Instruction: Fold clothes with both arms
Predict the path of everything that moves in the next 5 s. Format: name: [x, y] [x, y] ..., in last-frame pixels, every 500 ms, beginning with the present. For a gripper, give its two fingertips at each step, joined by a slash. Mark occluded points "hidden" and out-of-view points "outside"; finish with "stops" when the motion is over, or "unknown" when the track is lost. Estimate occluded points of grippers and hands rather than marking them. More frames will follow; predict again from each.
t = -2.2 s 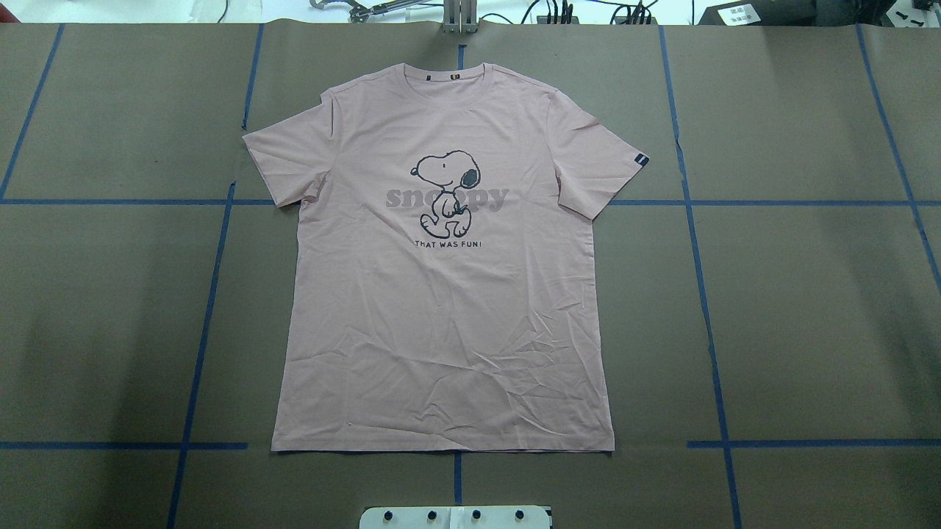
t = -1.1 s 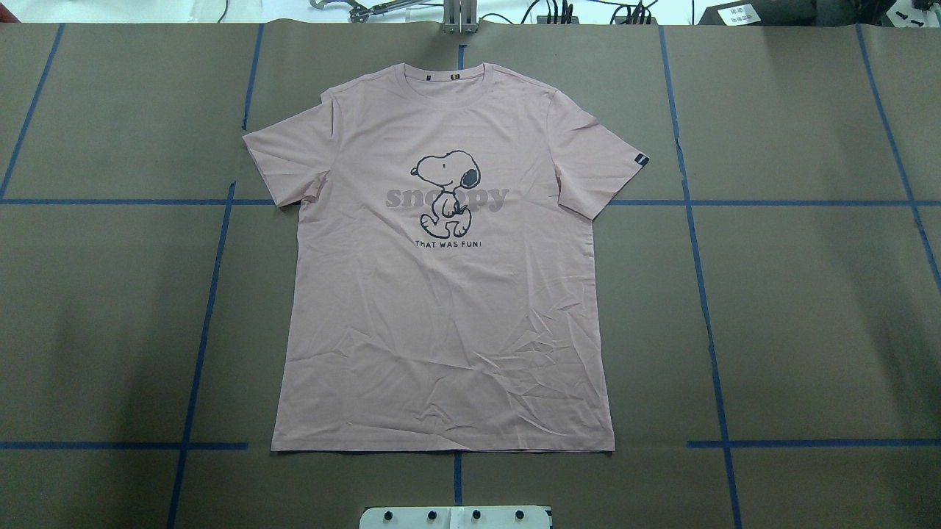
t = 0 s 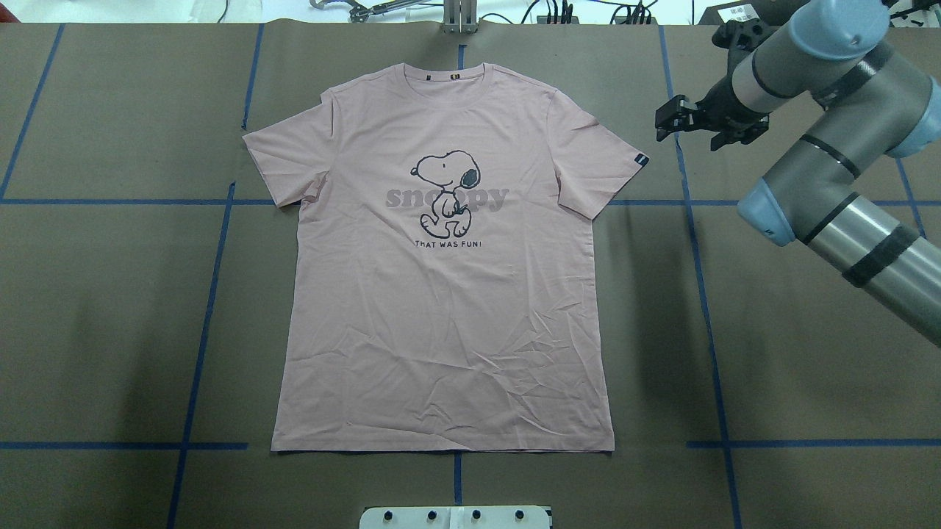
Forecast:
robot's right gripper: [661, 137]/[710, 146] [633, 140]/[671, 155] [630, 148]/[663, 160] [629, 153]/[653, 162] [639, 157]/[640, 158] [636, 152]/[637, 153] [624, 150]/[655, 161] [629, 154]/[649, 161] [623, 151]/[624, 151] [552, 141]/[553, 141] [528, 135]/[534, 138]

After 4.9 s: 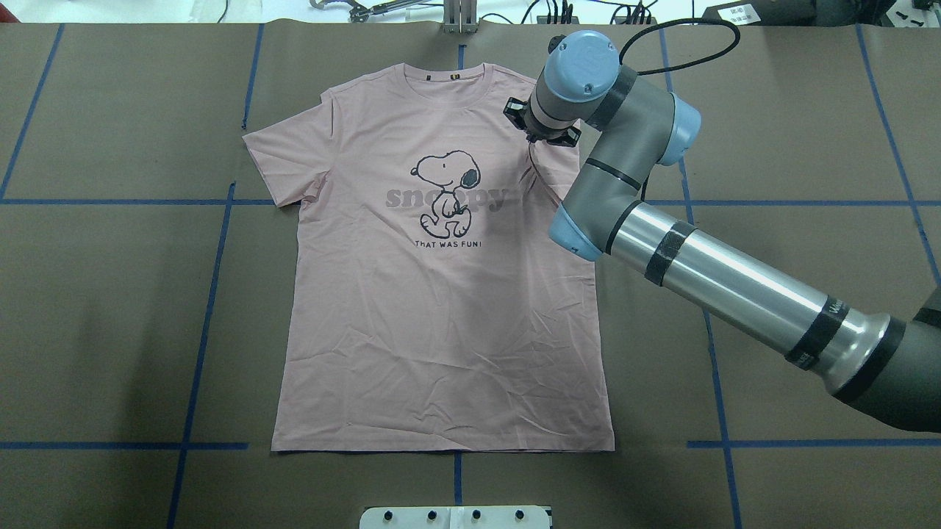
robot's left gripper: outside outside [64, 167]/[105, 166] [187, 155]/[232, 153] [219, 147]/[259, 147] [238, 146]/[268, 147] [241, 143]/[267, 144] [256, 140]/[259, 141] [294, 134]/[294, 134] [362, 138]/[363, 138] [372, 127]/[374, 127]
robot's right gripper: [529, 136]/[533, 138] [517, 119]/[550, 135] [574, 137]/[621, 157] [645, 152]/[693, 170] [676, 164]/[722, 181] [680, 166]/[726, 184] [679, 167]/[725, 184] [678, 166]/[724, 183] [677, 164]/[723, 181] [680, 171]/[726, 188] [676, 172]/[722, 188]

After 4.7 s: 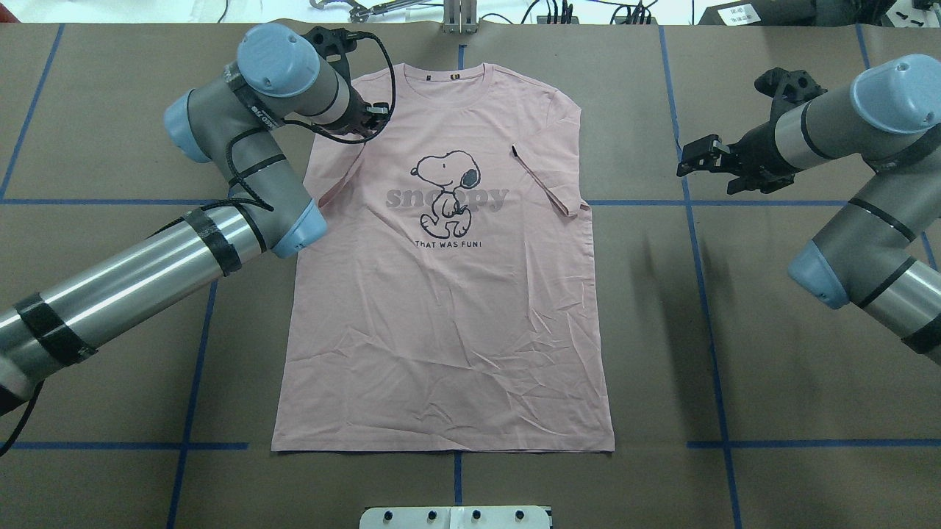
robot's left gripper: [370, 132]/[370, 132] [370, 128]/[384, 126] [349, 179]/[385, 174] [319, 219]/[354, 214] [312, 223]/[347, 217] [311, 220]/[346, 214] [308, 218]/[343, 212] [307, 219]/[342, 214] [309, 268]/[344, 257] [284, 390]/[323, 376] [266, 449]/[305, 434]
robot's right gripper: [679, 172]/[725, 188] [670, 172]/[716, 188] [594, 212]/[639, 237] [535, 338]/[582, 369] [553, 412]/[596, 446] [573, 420]/[614, 453] [579, 425]/[614, 451] [600, 433]/[602, 434] stops

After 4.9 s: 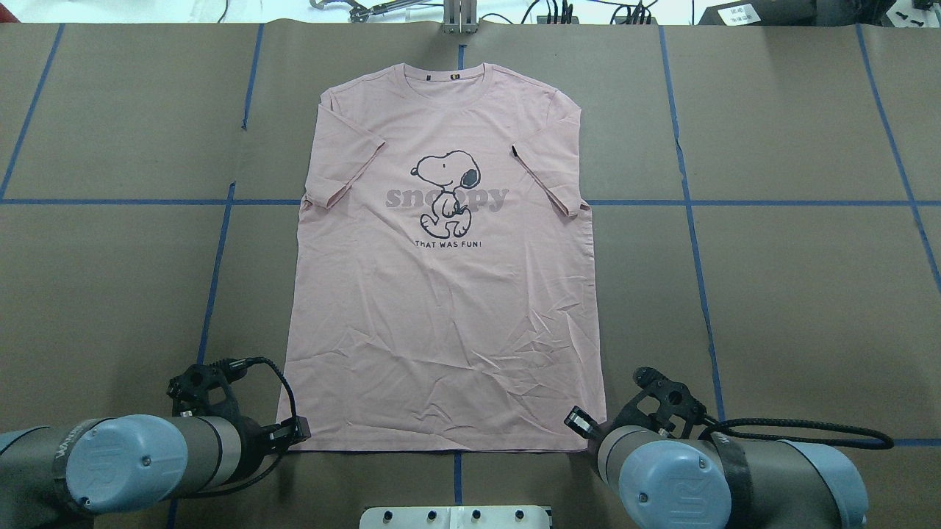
pink Snoopy T-shirt: [445, 264] [445, 264] [445, 264] [445, 264] [448, 285] [450, 305] [448, 278] [447, 236] [444, 213] [444, 202] [444, 199]
robot's left gripper: [266, 446]/[306, 431] [266, 453]/[301, 441] [272, 451]/[291, 444] [285, 446]/[286, 446] [290, 468]/[291, 467] [279, 499]/[279, 498] [317, 381]/[317, 381] [304, 254]/[305, 253] [304, 177]/[304, 177] [298, 146]/[298, 146] [301, 140]/[301, 140]
robot's right gripper: [595, 435]/[596, 435] [595, 434]/[596, 435] [595, 433]/[596, 434] [595, 433]/[596, 434] [602, 444]/[603, 445] [629, 458]/[630, 459] [592, 372]/[594, 373] [573, 250]/[574, 251] [567, 160]/[568, 161] [570, 123]/[571, 124] [573, 122]/[574, 122]

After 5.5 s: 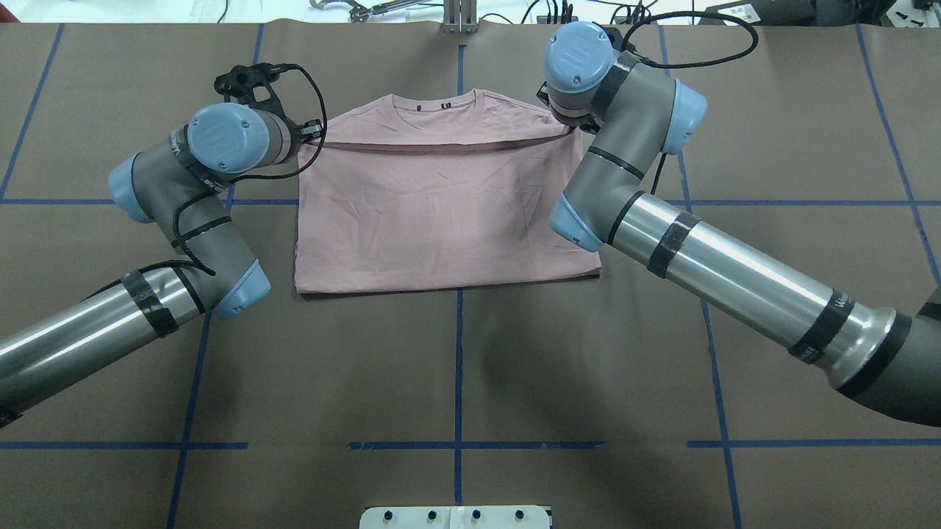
pink Snoopy T-shirt: [444, 197] [444, 197] [444, 197] [444, 197] [444, 197] [444, 197] [444, 197] [444, 197] [462, 233] [492, 289] [520, 342]
robot's left gripper: [301, 140]/[301, 140] [300, 141]/[304, 139] [300, 132]/[317, 126] [301, 131]/[318, 125] [304, 131]/[321, 125] [306, 131]/[323, 125] [305, 132]/[322, 125] [306, 131]/[323, 124] [328, 128]/[345, 121] [360, 151]/[378, 144] [366, 219]/[397, 201]
robot's right gripper: [571, 122]/[573, 123] [561, 114]/[575, 122] [556, 104]/[584, 124] [563, 192]/[593, 219] [576, 247]/[609, 274] [579, 251]/[608, 275] [583, 252]/[605, 271] [589, 264]/[590, 264] [591, 331]/[592, 332] [634, 462]/[635, 463] [630, 494]/[672, 520]

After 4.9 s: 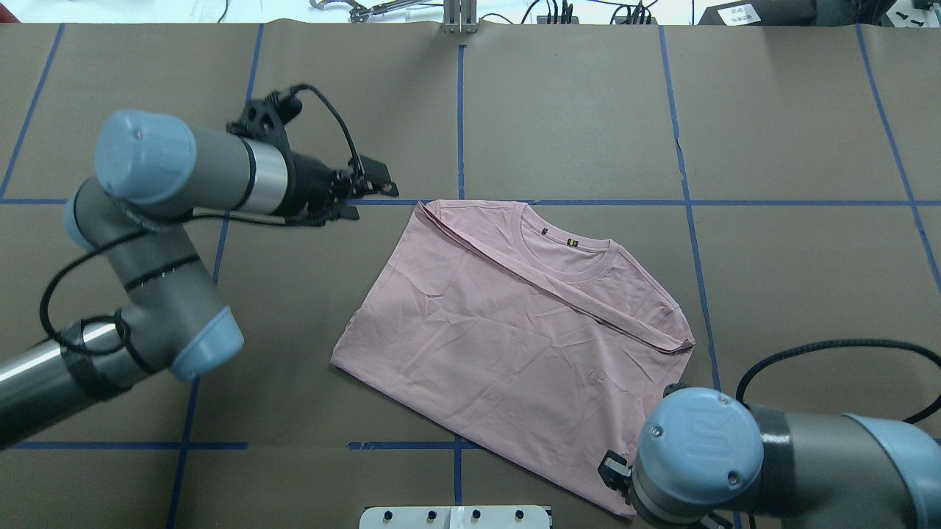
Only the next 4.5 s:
pink Snoopy T-shirt: [520, 342] [520, 342] [520, 342] [520, 342] [520, 342] [520, 342] [520, 342] [517, 337] [502, 314] [479, 274]
robot's left gripper: [367, 207]/[395, 191] [355, 307]/[402, 284] [321, 346]/[372, 323] [319, 355]/[364, 335] [325, 355]/[356, 342] [326, 358]/[355, 345] [337, 358]/[349, 352] [343, 337]/[343, 337] [342, 222]/[343, 222] [373, 129]/[373, 129]
robot's right gripper: [634, 500]/[669, 521] [614, 336]/[673, 383] [617, 259]/[673, 303] [612, 253]/[667, 296] [614, 250]/[668, 292] [614, 249]/[667, 291] [613, 249]/[666, 291] [612, 248]/[664, 290] [607, 241]/[658, 283] [609, 234]/[660, 277]

